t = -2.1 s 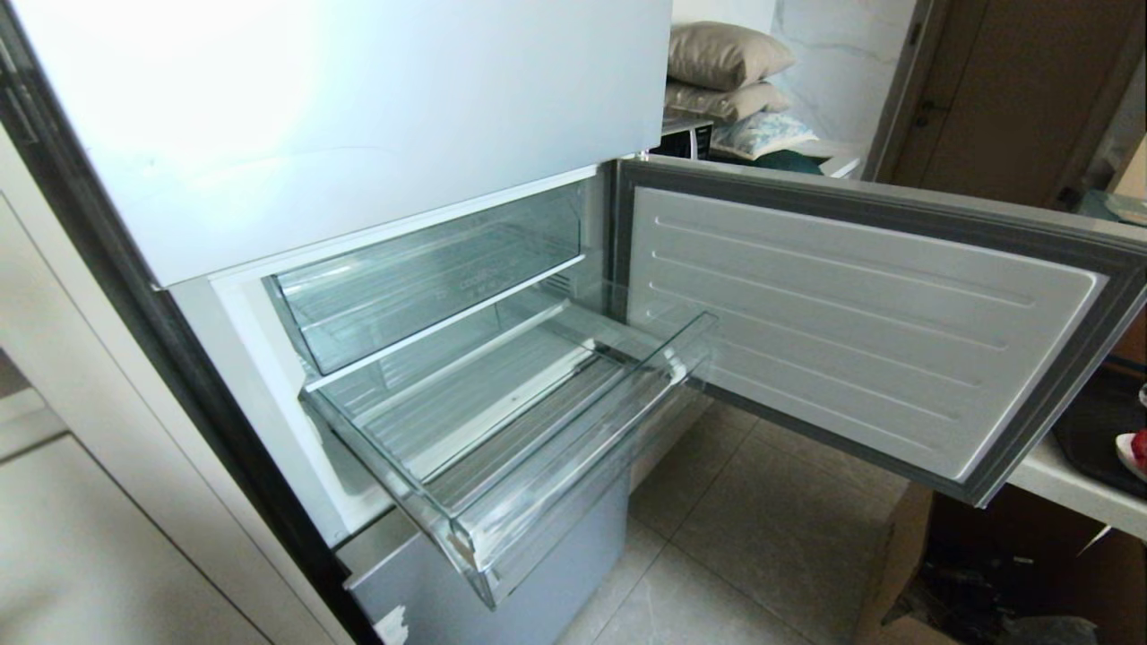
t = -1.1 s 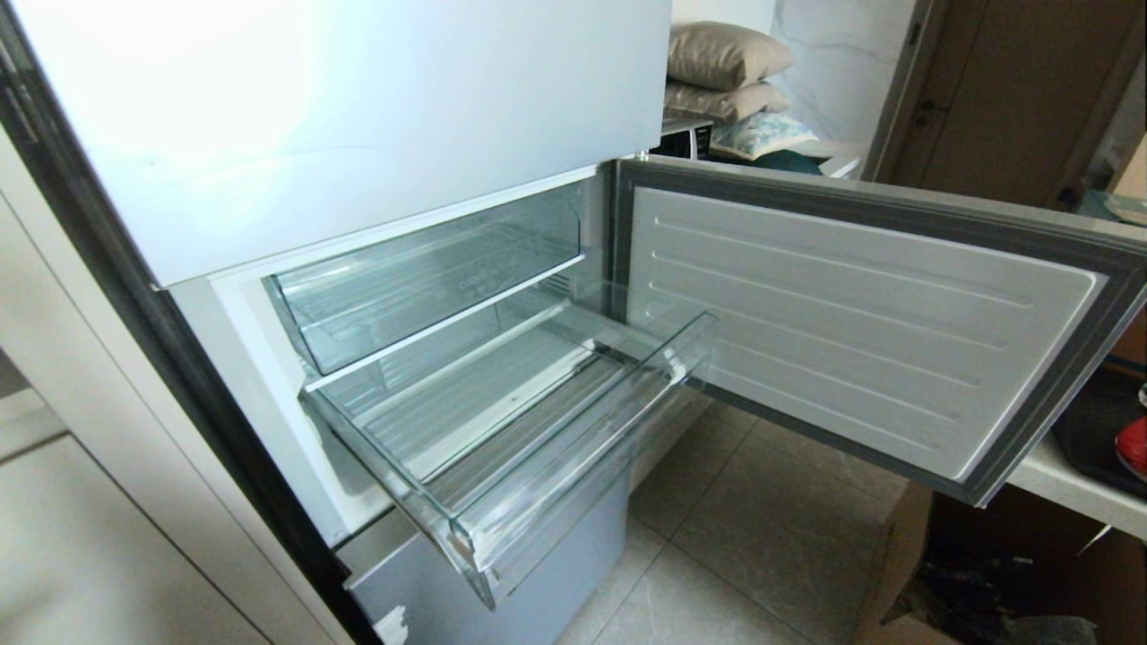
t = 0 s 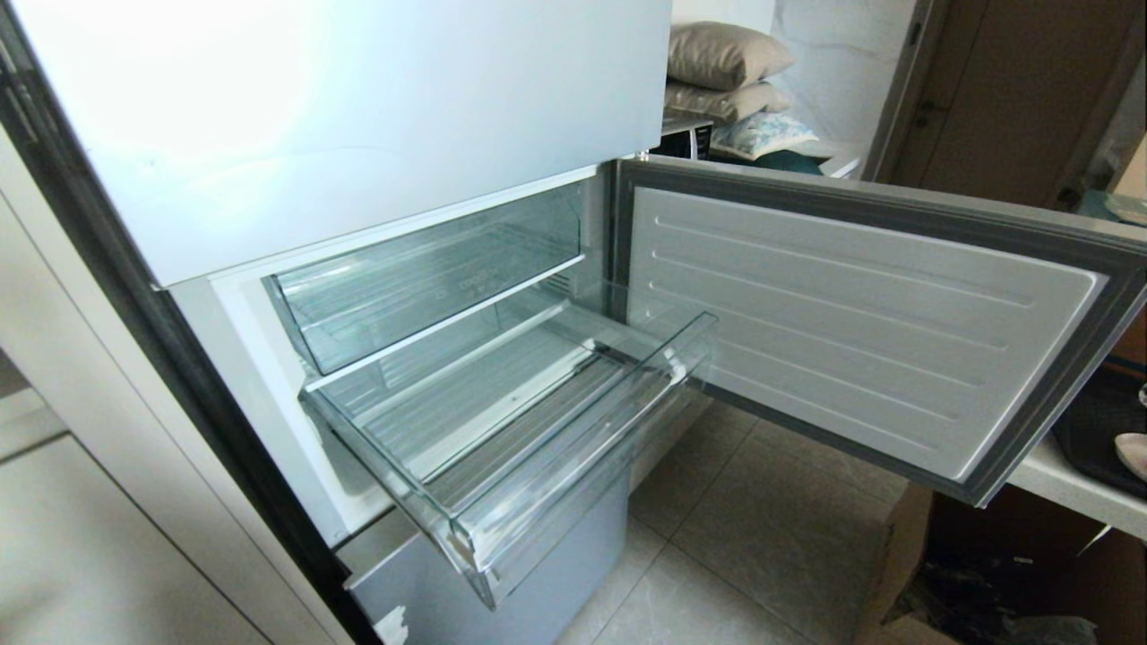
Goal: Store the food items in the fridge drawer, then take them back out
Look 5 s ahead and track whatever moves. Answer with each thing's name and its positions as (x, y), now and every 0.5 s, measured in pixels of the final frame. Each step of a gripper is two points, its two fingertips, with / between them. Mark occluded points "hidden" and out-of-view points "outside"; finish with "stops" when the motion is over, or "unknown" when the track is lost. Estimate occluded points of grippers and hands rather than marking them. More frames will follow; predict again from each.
clear plastic fridge drawer: (514, 426) (514, 426) (514, 426) (514, 426) (514, 426) (514, 426) (514, 426) (514, 426) (514, 426) (617, 427) (785, 439)
silver fridge door: (864, 315) (864, 315) (864, 315) (864, 315) (864, 315) (864, 315) (864, 315) (864, 315) (864, 315) (948, 338) (1038, 358)
right gripper: outside outside outside outside (989, 473)/(993, 468) (1000, 536)/(1005, 529) outside outside outside outside outside

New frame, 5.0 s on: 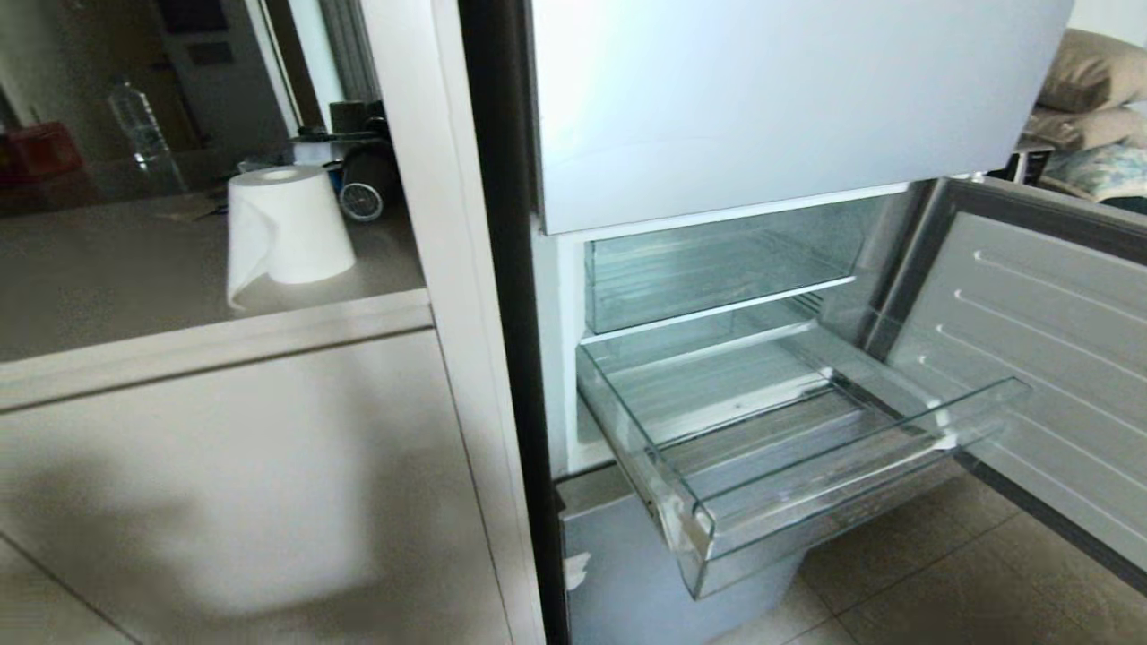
clear plastic fridge drawer: (785, 439) (873, 457) (875, 460) (845, 443) (815, 426) (806, 376) (798, 369) (798, 369) (798, 369) (739, 362) (615, 363)
silver fridge door: (1038, 358) (1081, 364) (1082, 366) (1082, 366) (1082, 366) (1082, 366) (1082, 366) (1082, 366) (1082, 366) (1049, 360) (964, 344)
right gripper: outside outside (1095, 641)/(1100, 634) (986, 551)/(989, 545) (876, 460)/(878, 455) (837, 395)/(840, 390) (910, 435)/(914, 428) outside outside outside outside

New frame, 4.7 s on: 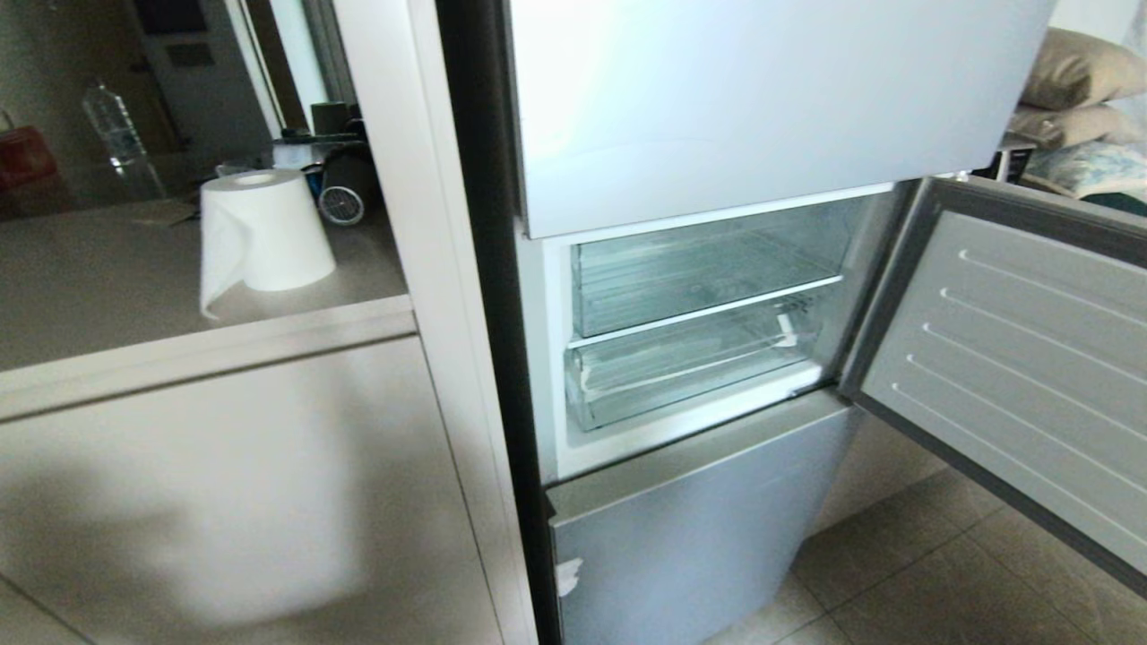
clear plastic fridge drawer: (694, 357) (547, 368) (400, 380) (375, 383) stops
silver fridge door: (1023, 357) (912, 332) (802, 308) (783, 305) (783, 305) (783, 305) (783, 305) (785, 306) (791, 314) (793, 343) (773, 384)
right gripper: outside outside outside outside outside outside (1091, 290)/(1095, 283) (1049, 283)/(1052, 276) (1027, 297)/(1031, 290) (1057, 290)/(1061, 283) (1036, 300)/(1040, 293)

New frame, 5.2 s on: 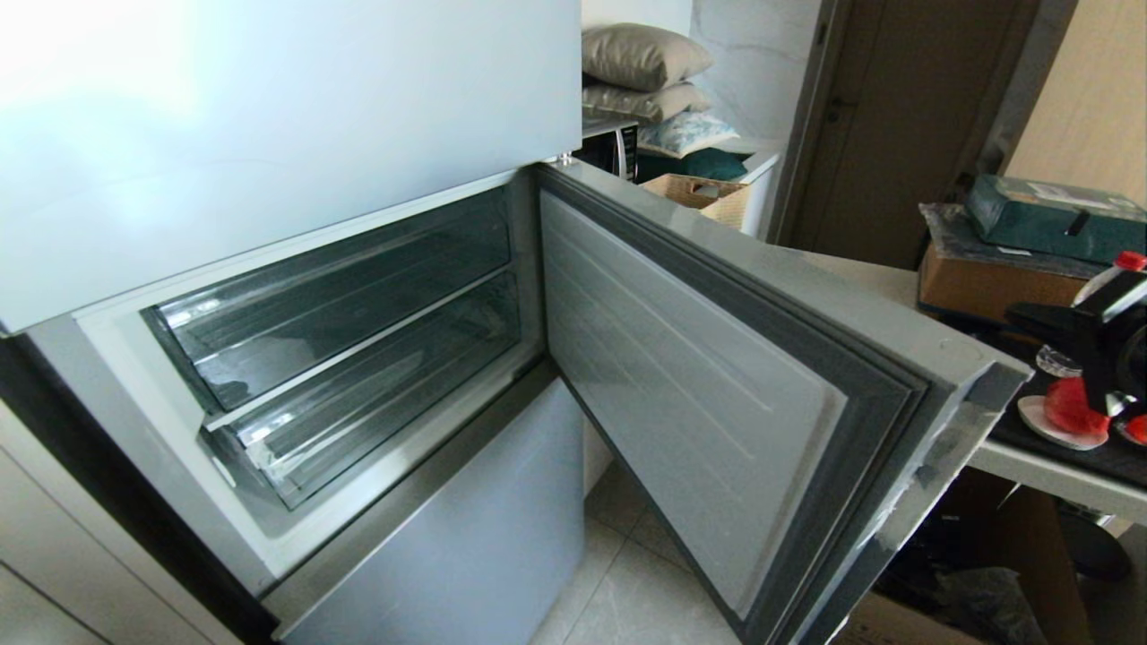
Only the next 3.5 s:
silver fridge door: (758, 401) (697, 411) (642, 426) (406, 414) (330, 391) (332, 380) stops
right gripper: (1004, 319)/(1009, 312) (804, 344)/(807, 337) (679, 348)/(683, 340) (523, 327)/(527, 322) (553, 408)/(557, 400) (856, 505)/(861, 498) outside outside

